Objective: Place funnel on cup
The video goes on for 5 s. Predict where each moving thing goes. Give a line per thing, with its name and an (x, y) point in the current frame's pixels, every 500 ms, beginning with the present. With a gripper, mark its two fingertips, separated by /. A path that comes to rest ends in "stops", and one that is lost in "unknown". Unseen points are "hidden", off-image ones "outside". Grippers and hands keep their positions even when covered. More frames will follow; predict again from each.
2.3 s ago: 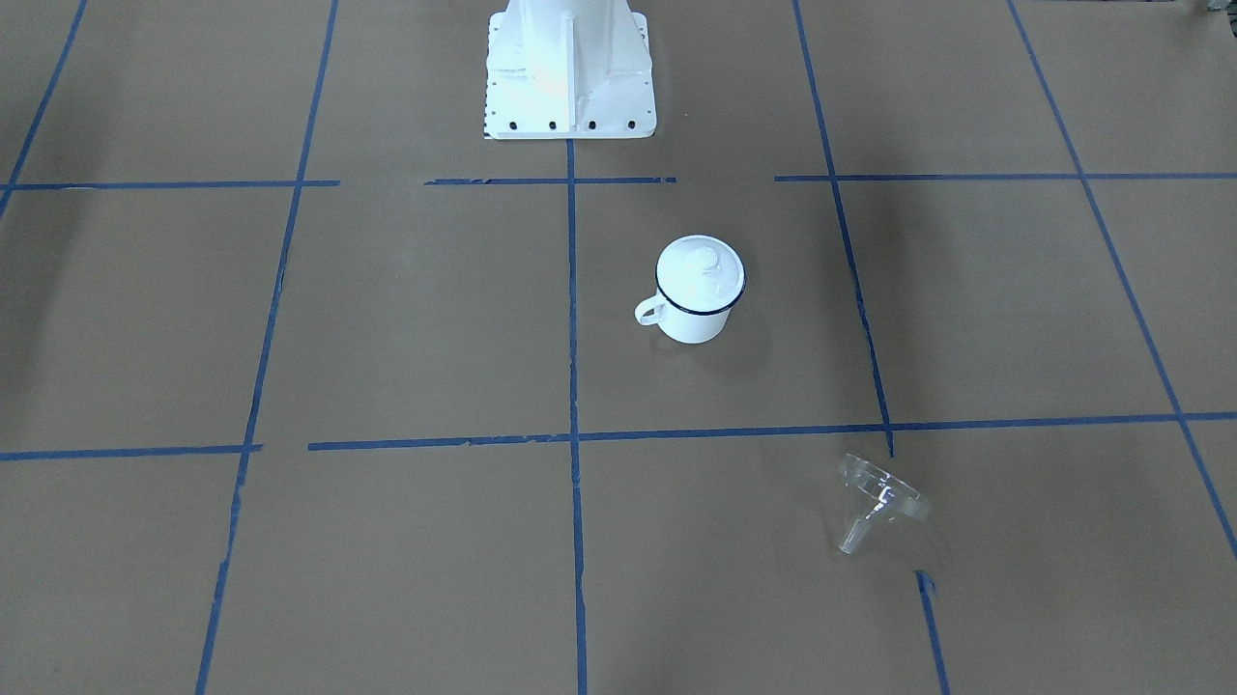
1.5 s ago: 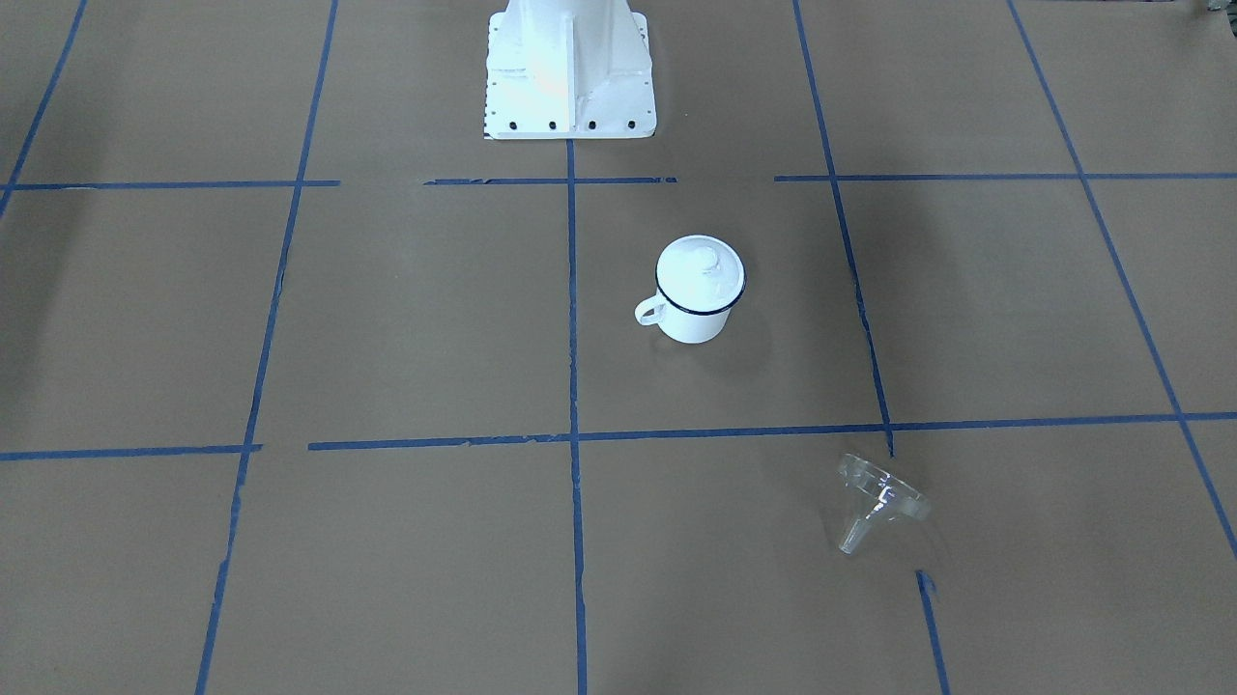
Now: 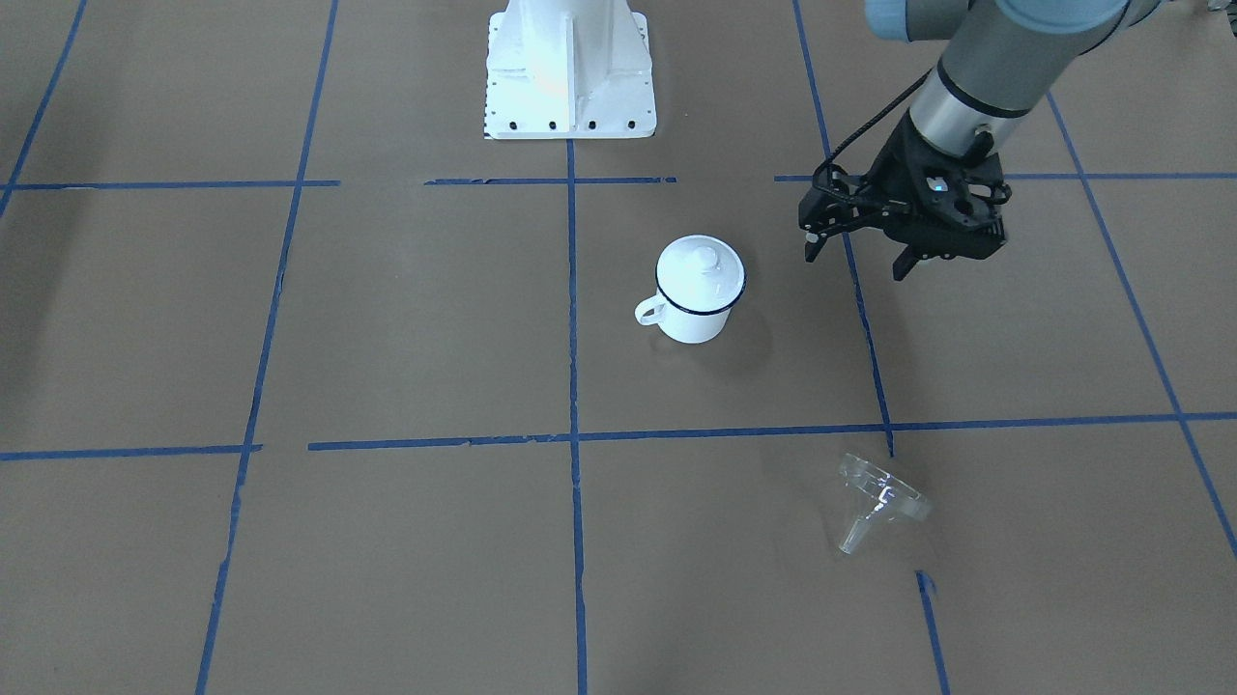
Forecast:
white round lid with knob: (700, 268) (700, 268) (700, 268) (700, 268) (700, 268) (703, 265) (706, 262) (748, 259) (803, 269) (806, 306) (807, 314)
robot's left gripper: (890, 277)/(810, 260) (791, 260)/(714, 254) (746, 262)/(681, 261) (736, 264)/(684, 263) (729, 268)/(684, 266) (722, 268)/(685, 266) (718, 262)/(691, 260) (760, 248)/(731, 245) (828, 258)/(800, 254) (826, 298)/(800, 294) (832, 309)/(806, 305)

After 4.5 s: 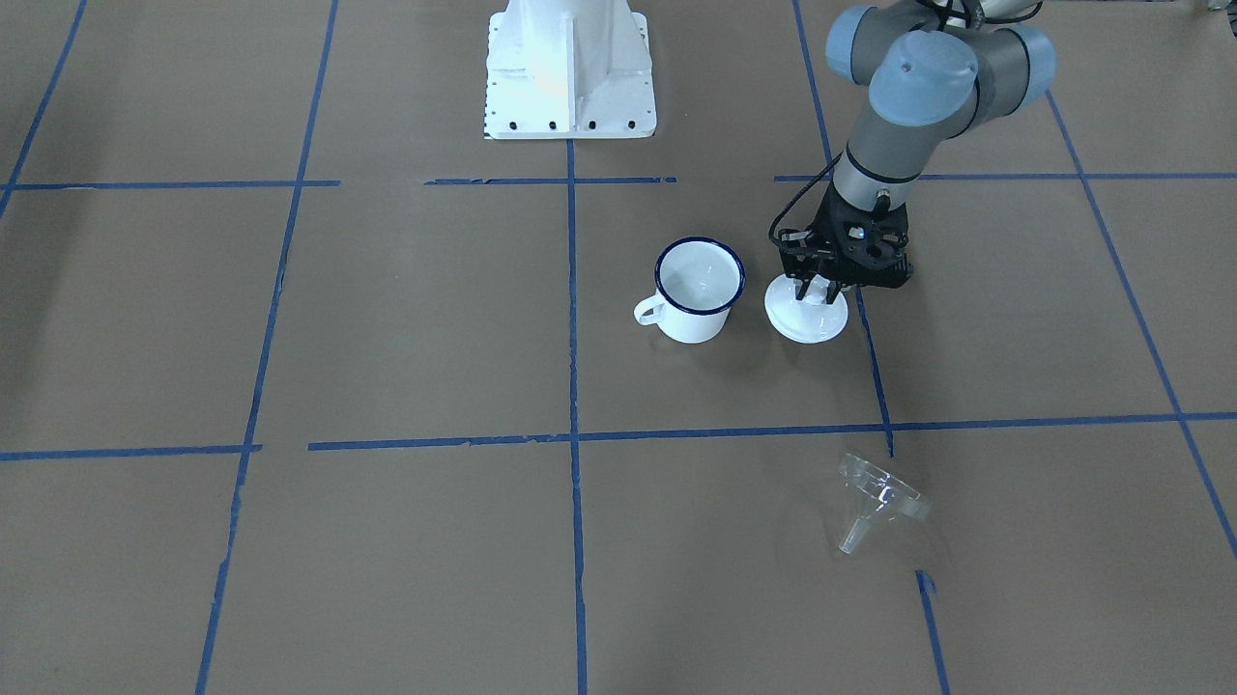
clear funnel: (879, 498) (879, 498) (879, 498) (879, 498) (879, 498) (879, 498) (879, 498) (889, 479) (905, 446) (922, 413) (884, 356)
robot's left gripper: (826, 299)/(800, 296) (833, 309)/(806, 306) (852, 306)/(786, 298) (872, 322)/(803, 321) (869, 376)/(815, 392) (876, 441)/(835, 465) (882, 479)/(850, 501) (870, 502)/(864, 506) (903, 512)/(899, 514) (901, 438)/(897, 440) (866, 340)/(859, 341)

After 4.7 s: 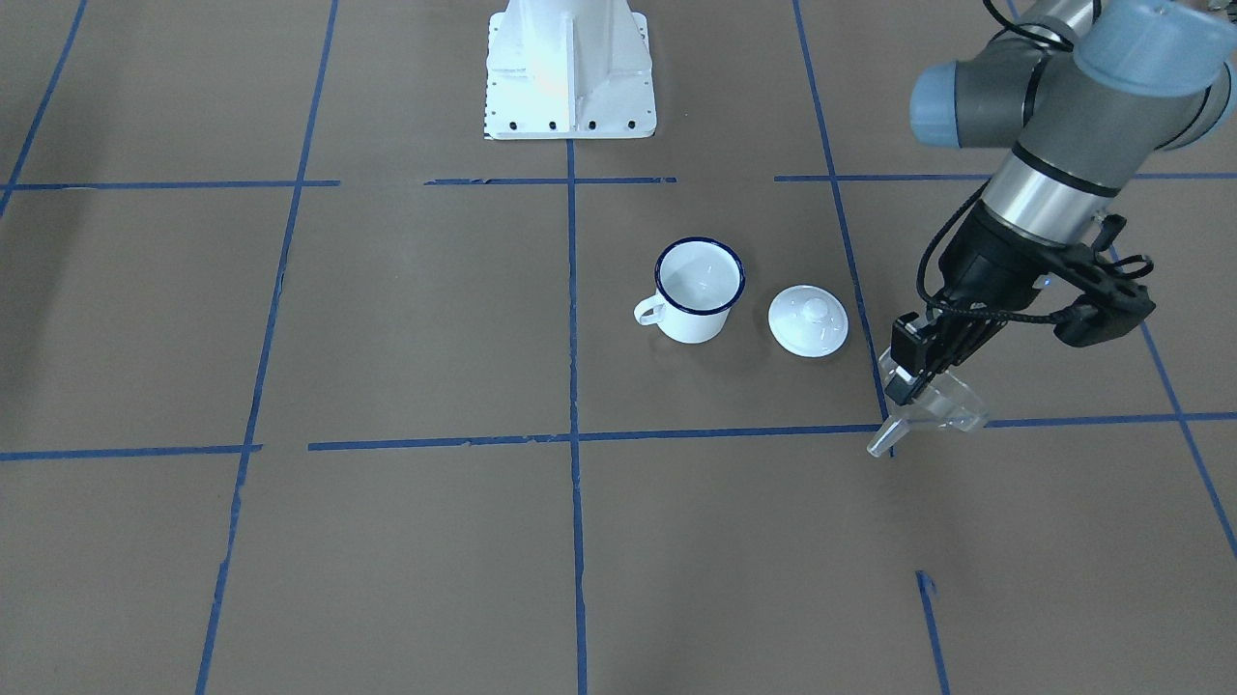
clear funnel: (928, 402) (861, 331) (794, 260) (752, 237) (726, 242) (715, 254) (703, 267) stops
robot's left gripper: (901, 402)/(896, 404) (830, 316)/(823, 317) (741, 254)/(734, 255) (700, 241)/(693, 243) (684, 251)/(678, 252) (677, 259)/(666, 261) (705, 261)/(649, 269) (721, 253)/(644, 256) (829, 296)/(747, 284) (1117, 330)/(1026, 315) outside/(1214, 279)

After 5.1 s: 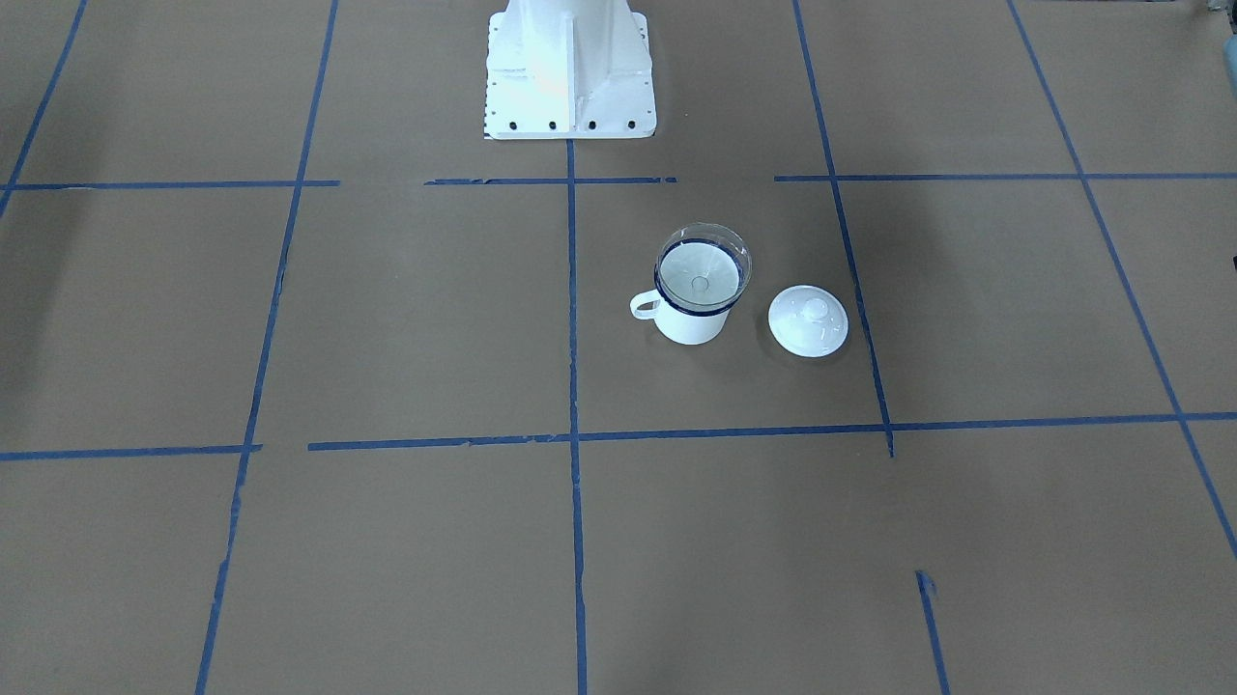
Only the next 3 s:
robot's left gripper: outside/(1235, 269) outside stops

